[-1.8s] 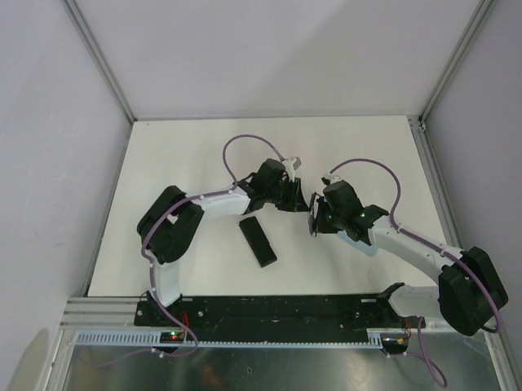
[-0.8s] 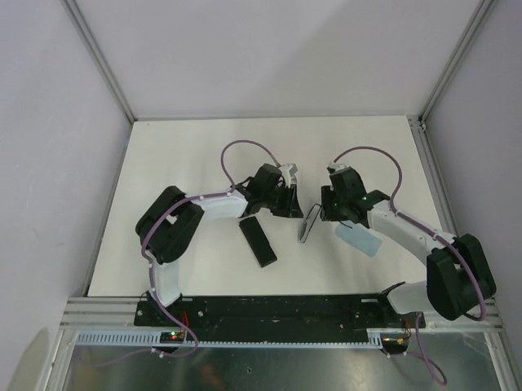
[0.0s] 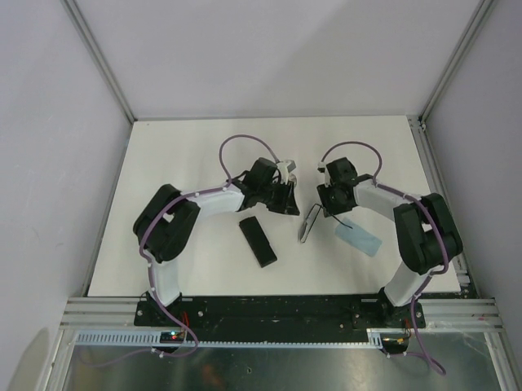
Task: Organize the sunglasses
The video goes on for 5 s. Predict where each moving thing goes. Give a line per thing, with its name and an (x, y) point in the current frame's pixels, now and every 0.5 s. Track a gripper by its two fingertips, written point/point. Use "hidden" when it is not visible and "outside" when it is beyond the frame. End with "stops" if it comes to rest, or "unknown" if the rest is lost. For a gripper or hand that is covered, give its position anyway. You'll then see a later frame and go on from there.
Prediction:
robot's left gripper: (294, 212)/(298, 213) (296, 215)/(301, 216) (302, 218)/(307, 218) (305, 219)/(310, 220) (296, 219)/(301, 220) (267, 207)/(277, 208) (232, 232)/(254, 225) (238, 238)/(259, 226) (246, 231)/(265, 221) (243, 230)/(267, 227) (244, 227)/(269, 231)
robot's right gripper: (326, 215)/(334, 213) (324, 212)/(327, 211) (321, 212)/(321, 212) (310, 210)/(312, 211) (316, 206)/(322, 207) (309, 202)/(316, 202) (285, 227)/(285, 227) (275, 241)/(275, 241) (258, 242)/(258, 242) (278, 236)/(278, 236) (305, 237)/(305, 237)

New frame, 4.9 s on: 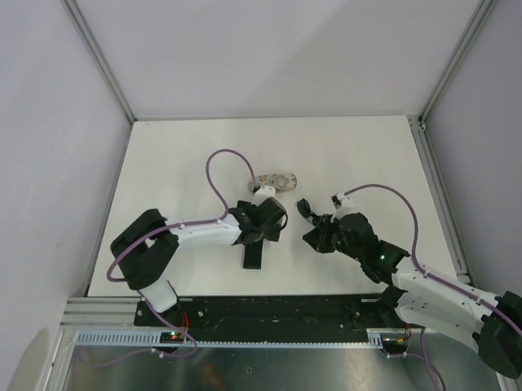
robot's left gripper: (246, 226)/(271, 230) (246, 229)/(259, 231) (248, 223)/(261, 223) (255, 228)/(268, 228) (257, 227)/(270, 227) (257, 227)/(270, 227) (256, 227)/(269, 226) (252, 226)/(264, 225) (251, 229)/(263, 226) (247, 229)/(257, 226) (252, 226)/(261, 223)
robot's right gripper: (304, 237)/(304, 237) (303, 242)/(303, 242) (283, 251)/(284, 251) (270, 258)/(272, 258) (263, 255)/(265, 255) (260, 251)/(266, 251) (261, 252)/(266, 252) (257, 252)/(261, 252) (256, 254)/(261, 255) (257, 254)/(261, 255) (267, 249)/(277, 250)

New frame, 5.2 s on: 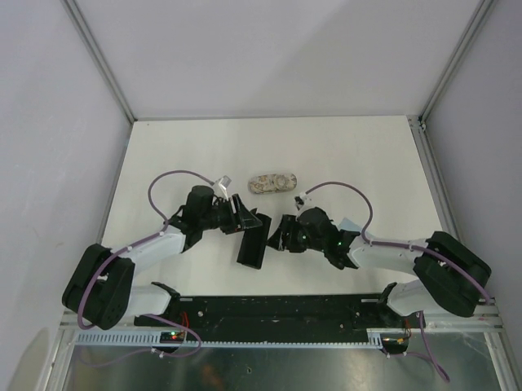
black folding glasses case: (254, 240) (254, 242) (256, 242) (262, 243) (268, 244) (267, 241) (260, 230) stops
light blue cleaning cloth: (358, 237) (358, 237) (358, 237) (358, 237) (358, 237) (358, 237) (358, 237) (358, 237) (358, 237) (334, 251) (308, 270)
robot's left gripper: (252, 226)/(261, 223) (253, 226)/(262, 223) (255, 226)/(264, 223) (258, 228)/(267, 225) (253, 235)/(260, 234) (254, 236)/(254, 236) (245, 220)/(245, 220) (231, 210)/(247, 207) (231, 202)/(247, 200) (249, 222)/(265, 223) (279, 232)/(288, 236)
robot's right gripper: (267, 242)/(278, 243) (263, 244)/(274, 245) (262, 243)/(270, 244) (273, 241)/(275, 241) (288, 240)/(289, 240) (282, 237)/(290, 237) (309, 217)/(320, 218) (361, 229)/(361, 229) (353, 235)/(353, 235) (319, 258)/(319, 258) (314, 266)/(318, 267)

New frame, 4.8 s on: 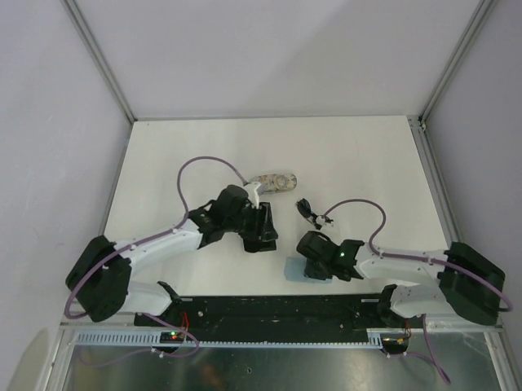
light blue cleaning cloth: (308, 270) (308, 270) (309, 271) (309, 271) (309, 271) (310, 272) (311, 272) (310, 271) (294, 260) (272, 247) (250, 235)
robot's left gripper: (265, 233)/(277, 236) (293, 236)/(299, 241) (291, 239)/(297, 244) (290, 242)/(296, 246) (291, 254)/(295, 259) (295, 254)/(297, 257) (293, 257)/(295, 259) (296, 260)/(296, 260) (287, 251)/(287, 251) (263, 232)/(263, 232) (235, 214)/(235, 214)
robot's right gripper: (306, 273)/(306, 273) (334, 259)/(340, 261) (328, 261)/(334, 262) (327, 263)/(327, 263) (332, 266)/(332, 266) (334, 267)/(334, 267) (335, 268)/(335, 268) (334, 267)/(334, 267) (324, 265)/(324, 265) (291, 253)/(291, 253) (257, 242)/(257, 242)

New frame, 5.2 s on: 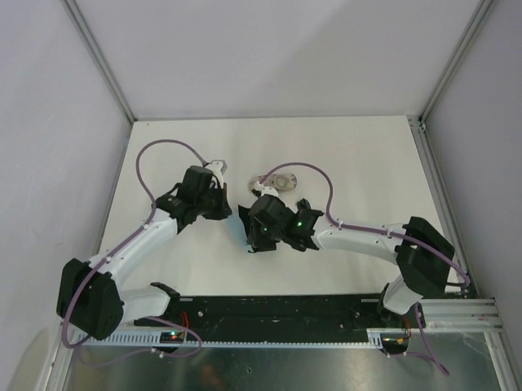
black folding glasses case: (258, 227) (258, 227) (258, 227) (258, 227) (258, 227) (262, 227) (264, 227) (265, 227) (267, 227) stops
light blue cleaning cloth: (241, 231) (243, 228) (249, 228) (256, 228) (258, 227) (261, 226) (263, 225) (264, 225) (266, 225) stops
robot's left gripper: (230, 212)/(230, 212) (236, 207)/(236, 207) (251, 207)/(251, 207) (260, 207)/(260, 207) (261, 206)/(261, 206) (265, 203)/(265, 203) (266, 204)/(266, 204) (265, 206)/(265, 206) (265, 209)/(265, 209) (265, 208)/(269, 209) (264, 200)/(272, 202)
robot's right gripper: (249, 241)/(249, 241) (250, 242)/(250, 242) (256, 240)/(256, 240) (265, 237)/(265, 237) (269, 235)/(269, 235) (273, 235)/(273, 235) (277, 230)/(277, 230) (278, 231)/(278, 231) (280, 234)/(280, 234) (279, 228)/(283, 228) (283, 224)/(291, 225)

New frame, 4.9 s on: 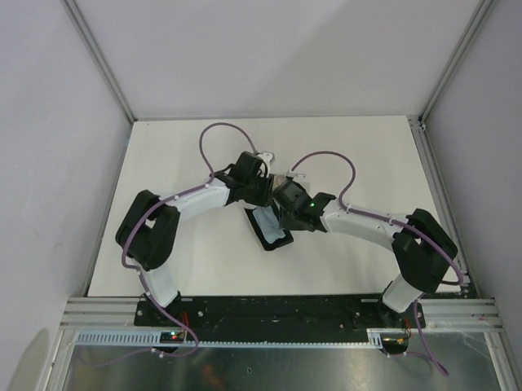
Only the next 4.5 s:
dark sunglasses: hidden (315, 215) (315, 215) (315, 215) (315, 215) (315, 215) (315, 215) (314, 216) (307, 219) (290, 211)
black folding glasses case: (268, 225) (269, 225) (269, 223) (268, 223) (267, 223) (264, 224) (260, 231) stops
robot's left gripper: (264, 201)/(272, 203) (245, 202)/(255, 202) (237, 219)/(248, 216) (243, 216)/(252, 213) (250, 221)/(251, 221) (249, 216)/(249, 216) (245, 222)/(245, 222) stops
robot's right gripper: (283, 224)/(291, 224) (282, 228)/(289, 226) (283, 227)/(287, 226) (282, 227)/(286, 227) (281, 228)/(285, 227) (290, 214)/(299, 212) (308, 211)/(316, 208) (310, 216)/(319, 213) (306, 220)/(310, 219) (286, 209)/(289, 208)

